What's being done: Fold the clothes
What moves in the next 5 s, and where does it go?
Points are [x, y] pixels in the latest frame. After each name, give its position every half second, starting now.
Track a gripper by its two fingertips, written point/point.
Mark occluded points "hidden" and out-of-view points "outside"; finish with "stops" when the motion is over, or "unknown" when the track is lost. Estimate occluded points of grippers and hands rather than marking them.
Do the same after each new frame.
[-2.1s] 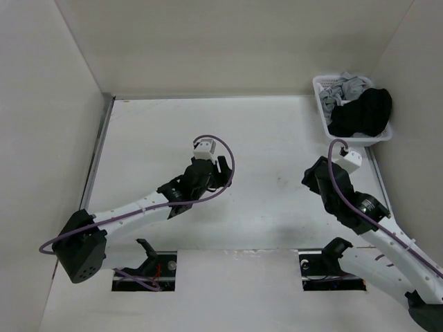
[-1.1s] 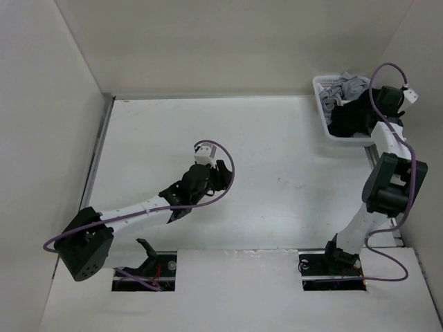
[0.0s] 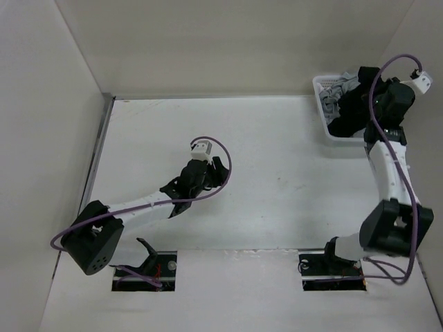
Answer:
black tank top: [360, 103] [278, 133] [254, 146] [235, 159] [230, 161] [230, 162] [230, 162] [230, 163] [230, 163] [233, 163] [244, 161]
robot's left gripper: [218, 170]/[229, 171] [186, 150]/[196, 147] [163, 150]/[172, 145] [178, 181]/[183, 179] [174, 197]/[180, 195] [175, 190]/[180, 188] [175, 191]/[177, 190] [175, 189]/[177, 188] [175, 187]/[177, 186] [175, 185]/[177, 184] [156, 117]/[157, 117]
robot's right gripper: [372, 86]/[372, 86] [298, 98]/[298, 98] [244, 115]/[245, 115] [261, 122]/[261, 122] [252, 187]/[252, 187] [250, 188]/[251, 188] [249, 193]/[255, 194] [247, 193]/[252, 194] [246, 195]/[249, 196] [250, 196]/[250, 196] [325, 124]/[325, 124]

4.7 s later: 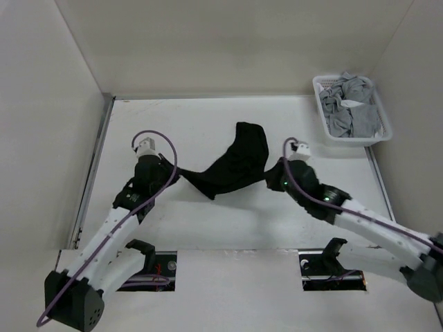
black tank top: [237, 163] [252, 159] [223, 168] [219, 87] [220, 80] [216, 147] [212, 175] [214, 143] stops
robot's left gripper: [178, 168]/[179, 168] [119, 91]/[120, 90] [135, 85]/[137, 84] [135, 41]/[137, 40] [133, 71]/[134, 70] [146, 172]/[148, 171] [149, 180]/[150, 179] [153, 108]/[155, 105] [154, 154]/[158, 147] [160, 180]/[164, 173] [160, 172]/[162, 167]
robot's right gripper: [264, 173]/[264, 173] [393, 88]/[393, 88] [315, 76]/[315, 76] [295, 20]/[295, 20] [305, 80]/[305, 80] [275, 204]/[275, 204] [271, 201]/[271, 201] [266, 96]/[266, 96] [266, 142]/[266, 142] [265, 167]/[268, 168] [265, 168]/[271, 171]

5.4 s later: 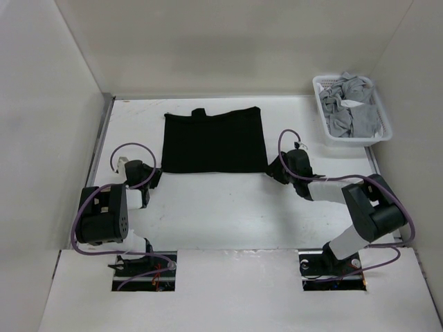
black tank top: [214, 142] [217, 155] [219, 168] [222, 181] [218, 175] [220, 157] [223, 169] [224, 169] [226, 169] [233, 168] [234, 168]
robot's left gripper: [161, 171]/[161, 169] [160, 172]/[160, 170] [153, 151]/[154, 150] [124, 131]/[125, 130] [156, 148]/[156, 146] [155, 131]/[156, 130] [157, 164]/[158, 162] [156, 185]/[159, 182] [172, 171]/[174, 168] [190, 170]/[193, 167] [187, 164]/[189, 162]
robot's right gripper: [265, 169]/[271, 172] [264, 169]/[266, 170] [274, 155]/[274, 155] [315, 138]/[315, 138] [270, 138]/[270, 138] [276, 128]/[276, 128] [282, 159]/[282, 159] [280, 171]/[287, 176] [274, 171]/[274, 172] [290, 157]/[290, 157] [237, 146]/[237, 146]

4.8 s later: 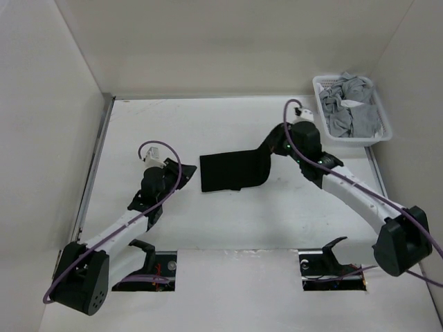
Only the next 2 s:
black tank top: [239, 166] [227, 170] stops
robot's left gripper: [192, 168]/[195, 166] [175, 164]/[178, 161] [197, 168]/[200, 166] [176, 176]/[183, 172] [169, 182]/[179, 177]
robot's right gripper: [267, 139]/[267, 139] [204, 172]/[208, 170] [235, 160]/[235, 160] [276, 160]/[281, 161] [283, 161]/[292, 166]

